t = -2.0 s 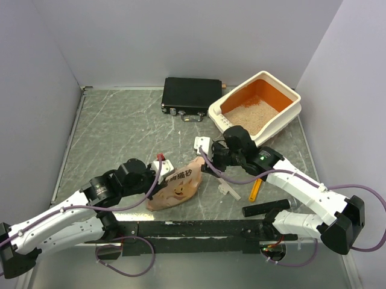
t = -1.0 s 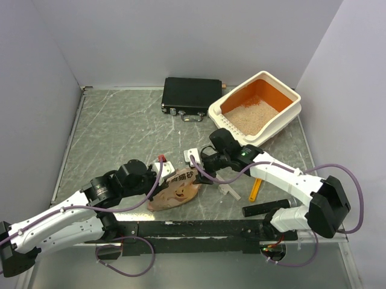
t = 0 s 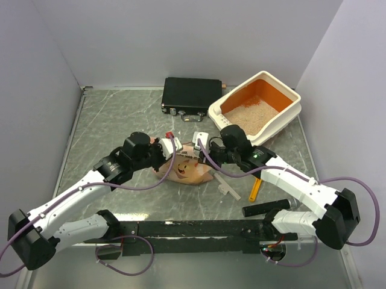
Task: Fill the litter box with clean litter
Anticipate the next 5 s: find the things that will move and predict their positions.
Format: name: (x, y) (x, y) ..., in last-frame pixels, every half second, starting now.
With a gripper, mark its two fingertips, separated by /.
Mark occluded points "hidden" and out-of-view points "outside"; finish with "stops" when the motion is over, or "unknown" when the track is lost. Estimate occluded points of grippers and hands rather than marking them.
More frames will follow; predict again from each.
white bag sealing clip: (227, 187) (227, 187) (227, 187) (227, 187) (227, 187) (227, 187) (227, 187) (228, 186) (230, 184) (229, 176) (207, 179)
robot's left gripper: (171, 154)/(171, 154) (169, 164)/(169, 164) (169, 163)/(169, 163) (168, 163)/(168, 163) (164, 159)/(168, 163) (150, 144)/(165, 156) (147, 141)/(163, 152) (146, 141)/(164, 153) (146, 141)/(164, 153) (154, 141)/(170, 156) (174, 146)/(182, 163)
robot's right gripper: (199, 161)/(199, 161) (196, 166)/(198, 160) (211, 162)/(224, 151) (216, 176)/(231, 170) (217, 190)/(232, 183) (218, 192)/(231, 186) (221, 193)/(229, 189) (224, 188)/(227, 187) (229, 184)/(229, 184) (232, 164)/(232, 164) (211, 177)/(211, 177)

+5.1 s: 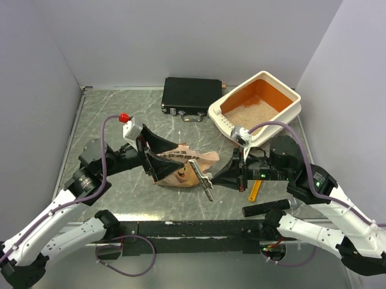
white bag sealing clip: (202, 180) (199, 180) (190, 177) (188, 176) (187, 177) (186, 178) (186, 178) (186, 178) (184, 177) (193, 172) (204, 161)
robot's left gripper: (177, 146)/(183, 164) (183, 153)/(183, 169) (183, 159)/(183, 166) (183, 164)/(183, 165) (184, 165)/(183, 166) (183, 164)/(183, 165) (183, 164)/(183, 165) (183, 164)/(183, 165) (183, 158)/(182, 170) (173, 147)/(181, 165) (160, 142)/(176, 158)
robot's right gripper: (210, 180)/(210, 180) (205, 179)/(205, 179) (196, 176)/(196, 176) (196, 178)/(196, 172) (202, 185)/(202, 171) (196, 181)/(196, 168) (195, 181)/(195, 167) (192, 181)/(193, 167) (191, 175)/(191, 175) (199, 170)/(199, 170) (211, 160)/(211, 160)

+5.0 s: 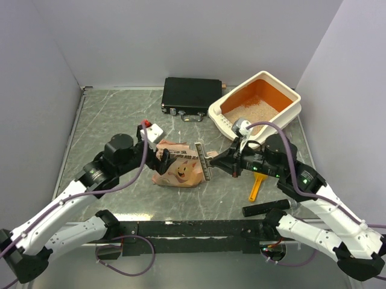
peach cat litter bag: (182, 164) (182, 166) (183, 169) (184, 173) (185, 175) (185, 175) (185, 175) (184, 175) (182, 175) (180, 175) (178, 175)
white bag sealing clip: (204, 161) (202, 163) (202, 161) (198, 159) (192, 160) (190, 160) (194, 162) (191, 166) (186, 164) (184, 164) (183, 165)
robot's left gripper: (160, 142)/(176, 158) (161, 145)/(174, 162) (168, 161)/(168, 161) (168, 170)/(168, 170) (167, 171)/(167, 171) (167, 171)/(167, 171) (167, 171)/(167, 171) (166, 170)/(166, 170) (165, 169)/(165, 169) (164, 169)/(164, 169) (161, 169)/(161, 169)
robot's right gripper: (211, 160)/(211, 160) (208, 161)/(208, 161) (212, 157)/(212, 157) (203, 156)/(203, 156) (198, 158)/(198, 158) (197, 157)/(197, 157) (200, 160)/(200, 160) (194, 162)/(194, 162) (189, 163)/(189, 163) (193, 161)/(193, 161) (190, 163)/(190, 163)

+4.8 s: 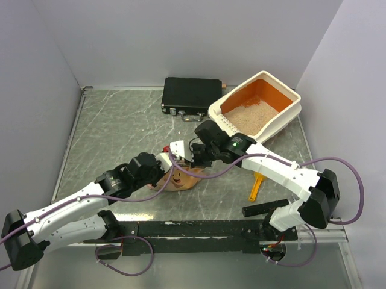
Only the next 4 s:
peach cat litter bag: (179, 175) (177, 176) (176, 176) (172, 177) (169, 178) (168, 178) (170, 176) stops
white bag sealing clip: (183, 164) (182, 167) (181, 169) (179, 169) (175, 168) (173, 168) (178, 166) (181, 165) (181, 164)
robot's left gripper: (163, 169)/(163, 169) (160, 169)/(160, 169) (161, 171)/(161, 171) (161, 169)/(161, 169) (161, 169)/(161, 169) (161, 169)/(161, 169) (162, 169)/(162, 169) (165, 162)/(167, 165) (156, 127)/(174, 145)
robot's right gripper: (192, 162)/(192, 162) (189, 166)/(189, 166) (188, 167)/(188, 167) (189, 168)/(189, 168) (188, 167)/(188, 167) (187, 168)/(187, 164) (189, 170)/(195, 148) (198, 153)/(215, 135) (203, 157)/(224, 146)

